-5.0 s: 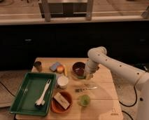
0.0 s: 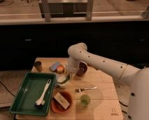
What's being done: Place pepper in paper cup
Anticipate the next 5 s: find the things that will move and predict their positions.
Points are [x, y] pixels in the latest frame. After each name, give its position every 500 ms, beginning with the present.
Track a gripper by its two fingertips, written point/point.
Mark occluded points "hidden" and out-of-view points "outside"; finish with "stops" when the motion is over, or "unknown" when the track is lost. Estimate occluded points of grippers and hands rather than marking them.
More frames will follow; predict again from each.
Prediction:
robot's right gripper: [68, 80]/[67, 79] [67, 79]/[66, 79] [66, 80]/[65, 79] [66, 80]/[65, 79] [66, 80]/[65, 80] [65, 80]/[64, 80] [65, 80]/[64, 80] [65, 81]/[64, 80] [66, 81]/[64, 81] [66, 82]/[64, 81] [66, 83]/[64, 82]

